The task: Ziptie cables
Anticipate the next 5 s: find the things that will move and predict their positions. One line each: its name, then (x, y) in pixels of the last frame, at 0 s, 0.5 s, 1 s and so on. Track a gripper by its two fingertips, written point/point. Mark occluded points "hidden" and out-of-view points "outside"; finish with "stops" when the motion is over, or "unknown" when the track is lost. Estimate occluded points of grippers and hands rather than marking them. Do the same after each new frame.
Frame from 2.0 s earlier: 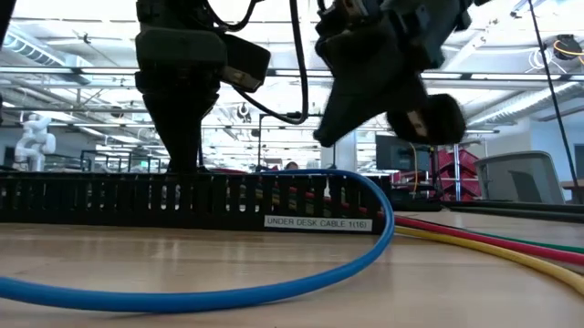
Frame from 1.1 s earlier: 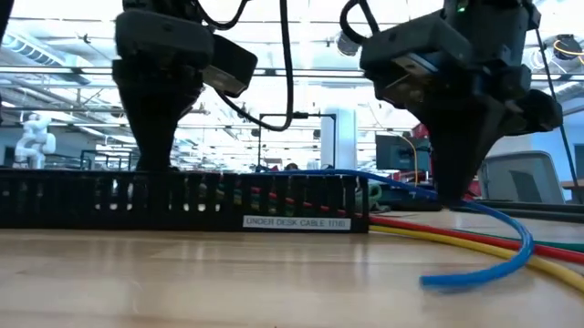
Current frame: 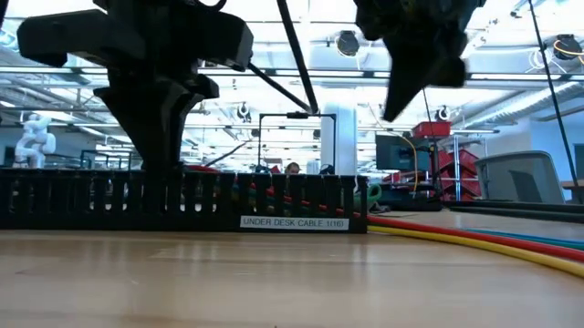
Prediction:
black slotted cable tray: (182, 201) (181, 202) (181, 202) (182, 202) (182, 201) (185, 200) (193, 199) (213, 202) (252, 203) (264, 203) (268, 203)
blue cable: (506, 235) (506, 235) (506, 235) (506, 235) (506, 235) (514, 237) (527, 240) (543, 243) hidden hidden hidden
yellow cable: (465, 242) (464, 241) (464, 241) (465, 241) (465, 241) (469, 241) (473, 244) (475, 253) (486, 261) (485, 263) (482, 264)
red cable: (431, 229) (429, 229) (429, 229) (430, 229) (431, 229) (442, 229) (449, 231) (445, 236) (458, 241) (465, 245) (470, 249)
green cable: (461, 231) (461, 231) (461, 231) (461, 231) (461, 230) (468, 229) (474, 230) (477, 234) (490, 237) (494, 240) (496, 242)
white cable: hidden hidden hidden hidden hidden hidden hidden (536, 259) (527, 251) (522, 251) (518, 253)
robot's left gripper: (171, 174)/(168, 175) (167, 174)/(165, 175) (166, 174)/(164, 175) (168, 174)/(167, 175) (171, 174)/(170, 175) (179, 173)/(178, 174) (145, 195)/(143, 196) (150, 199)/(148, 201) (203, 189)/(200, 191) (237, 179)/(234, 181) (234, 179)/(231, 180)
robot's right gripper: (386, 119)/(386, 119) (350, 154)/(354, 162) (353, 163)/(355, 172) (332, 205)/(335, 209) (329, 200)/(330, 203) (348, 218)/(348, 218) (362, 227)/(362, 227) (387, 233)/(387, 233) (416, 242)/(416, 242) (440, 247)/(440, 247) (442, 247)/(442, 247)

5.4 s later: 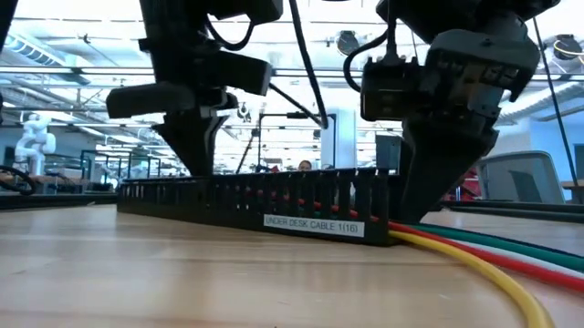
black slotted cable tray: (272, 203) (250, 203) (220, 202) (211, 202) (219, 200) (263, 202) (235, 200) (195, 200) stops
yellow cable: (479, 265) (499, 255) (506, 245) (503, 241) (497, 241) (502, 246) (516, 251) (497, 241) stops
red cable: (474, 252) (488, 244) (490, 236) (486, 233) (484, 232) (497, 239) (493, 240) (484, 231) stops
green cable: (497, 244) (504, 238) (501, 231) (496, 228) (495, 228) (502, 231) (495, 230) (488, 228) stops
white cable: (516, 255) (522, 249) (516, 240) (509, 236) (506, 235) (511, 237) (511, 238) stops
black cable: (506, 241) (510, 235) (506, 229) (500, 226) (497, 225) (504, 228) (497, 225) (484, 223) stops
robot's left gripper: (203, 185)/(203, 185) (183, 190)/(182, 191) (201, 191)/(202, 191) (191, 191)/(191, 191) (213, 192)/(213, 192) (228, 191)/(228, 191) (220, 191)/(220, 191) (215, 191)/(215, 191) (202, 192)/(202, 192) (154, 189)/(154, 189) (168, 175)/(168, 175)
robot's right gripper: (416, 246)/(416, 246) (423, 251)/(423, 251) (401, 243)/(401, 243) (398, 243)/(398, 243) (413, 252)/(413, 252) (438, 261)/(438, 261) (400, 249)/(400, 249) (384, 240)/(384, 240) (388, 245)/(388, 245) stops

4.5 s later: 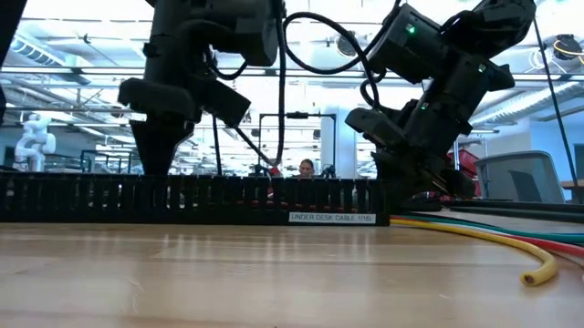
robot's left gripper: (154, 189)/(154, 189) (168, 175)/(168, 175) (231, 173)/(230, 169) (241, 184)/(243, 175) (232, 197)/(237, 190) (255, 154)/(266, 145) (244, 161)/(252, 154) (232, 211)/(238, 212) (258, 161)/(267, 155) (243, 176)/(250, 172) (246, 174)/(251, 173)
robot's right gripper: (389, 246)/(389, 246) (389, 247)/(389, 247) (388, 247)/(388, 247) (386, 246)/(386, 246) (384, 246)/(384, 246) (383, 246)/(383, 246) (382, 246)/(382, 246) (378, 245)/(378, 245) stops

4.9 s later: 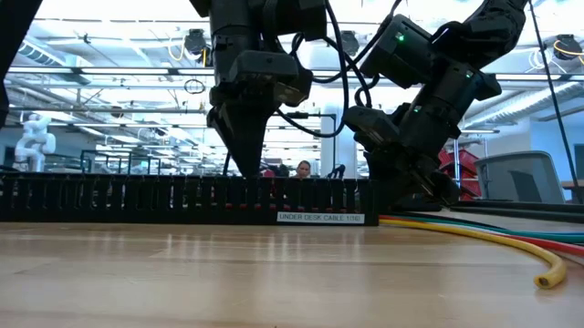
black slotted cable tray: (187, 200) (187, 200) (187, 200) (183, 200) (180, 200) (176, 199) (172, 199) (169, 199) (168, 200) (164, 200) (160, 200)
blue cable: (511, 232) (511, 232) (511, 232) (514, 233) (518, 234) (521, 234) (523, 235) (525, 236) stops
yellow cable: (491, 238) (491, 238) (491, 238) (485, 238) (479, 238) (472, 238) (462, 236) (454, 235) (467, 235) stops
red cable: (478, 231) (478, 231) (478, 231) (475, 232) (472, 232) (469, 232) (464, 232) (461, 231) (463, 230) (458, 229) (455, 228)
green cable: (484, 228) (484, 228) (484, 228) (479, 228) (474, 229) (467, 229) (455, 227) (447, 224) stops
white cable: (506, 239) (506, 239) (506, 239) (500, 238) (493, 237) (490, 237) (500, 241) (506, 243) (481, 232) (471, 228) (470, 228)
black cable: (476, 223) (476, 223) (476, 223) (471, 224) (465, 224) (460, 224) (458, 224) (456, 223) (467, 221) stops
robot's left gripper: (246, 175)/(251, 173) (245, 174)/(250, 172) (255, 177)/(260, 176) (239, 209)/(243, 209) (234, 218)/(236, 219) (226, 214)/(226, 214) (229, 213)/(229, 213) (229, 213)/(229, 213) (237, 212)/(237, 212) stops
robot's right gripper: (377, 244)/(377, 244) (377, 244)/(377, 244) (377, 244)/(377, 244) (375, 243)/(375, 243) (373, 243)/(373, 243) (374, 244)/(374, 244) (341, 221)/(347, 226) (311, 190)/(326, 204) (311, 188)/(321, 200) (298, 175)/(307, 189) (288, 197)/(295, 207)

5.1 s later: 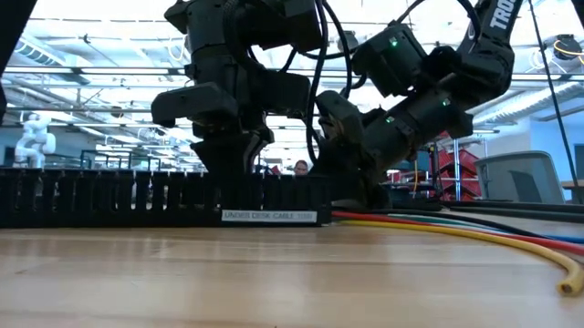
black slotted cable tray: (160, 200) (164, 195) (203, 192) (229, 192) (254, 192) (268, 192) (279, 192) (235, 190) (251, 191) (266, 193) (273, 195)
blue cable: (529, 235) (474, 231) (429, 229) (401, 225) (379, 221) (379, 219) (382, 218) hidden hidden hidden hidden
yellow cable: (467, 233) (461, 235) (465, 241) (465, 247) (466, 251) (471, 253) (475, 253) (486, 250) (474, 257) (483, 249) (498, 238)
red cable: (454, 228) (447, 229) (438, 232) (435, 235) (435, 238) (440, 239) (446, 240) (480, 240) (485, 239) (501, 238) (519, 234)
green cable: (447, 221) (447, 224) (456, 230) (466, 234) (476, 237) (485, 240) (492, 241) (496, 237) (494, 233) (504, 229) (514, 222)
white cable: (470, 228) (474, 231) (488, 238) (498, 243) (508, 248) (517, 251) (520, 251) hidden (516, 245) (525, 241) (533, 236)
black cable: (465, 220) (465, 220) (474, 223) (477, 225) (480, 227) (486, 229) (492, 230) (504, 228) (503, 228) (507, 222) (513, 216)
robot's left gripper: (240, 212)/(240, 212) (233, 210)/(233, 210) (238, 208)/(238, 208) (253, 206)/(253, 206) (259, 205)/(259, 205) (244, 205)/(244, 205) (227, 202)/(227, 202) (289, 151)/(289, 151) (306, 63)/(306, 63) (286, 19)/(286, 19) (255, 130)/(255, 130)
robot's right gripper: (291, 202)/(295, 207) (305, 220)/(305, 220) (320, 233)/(320, 233) (334, 241)/(334, 241) (352, 254)/(352, 254) (366, 264)/(366, 264) (383, 270)/(383, 270) (387, 271)/(387, 271) (353, 244)/(353, 244) (437, 182)/(437, 182) (420, 173)/(420, 173)

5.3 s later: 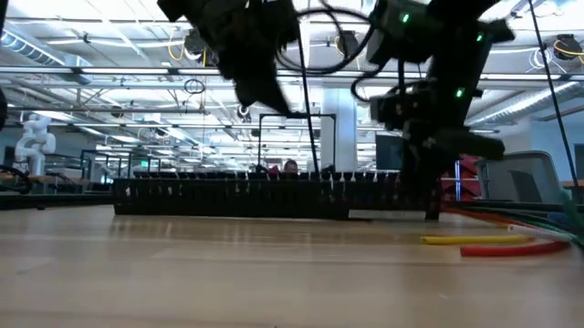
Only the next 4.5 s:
black slotted cable tray: (277, 196) (265, 200) (258, 200) (254, 200) (252, 200) (239, 200) (234, 200) (243, 200) (256, 200) (251, 200)
yellow cable: (506, 231) (520, 232) (529, 232) (534, 232) (534, 232) (532, 232) (526, 231) stops
red cable: (529, 232) (543, 230) (543, 228) (543, 228) (543, 228) (543, 228) (539, 227) (527, 227) (514, 227) (512, 227)
white cable: (538, 232) (552, 232) (546, 228) (543, 225) (543, 225) (543, 225) (541, 225) (536, 226) (530, 228) (529, 229)
robot's left gripper: (289, 114)/(289, 114) (289, 168)/(290, 167) (294, 178)/(297, 168) (299, 183)/(301, 180) (294, 212)/(296, 210) (297, 227)/(300, 225) (294, 225)/(294, 225) (256, 210)/(256, 210) (219, 216)/(219, 216) (229, 201)/(229, 201)
robot's right gripper: (412, 196)/(412, 196) (410, 208)/(410, 208) (404, 207)/(404, 207) (402, 207)/(402, 207) (398, 206)/(398, 206) (394, 206)/(394, 206) (392, 205)/(392, 205) (396, 205)/(395, 205) (403, 209)/(403, 209) (403, 214)/(403, 214)

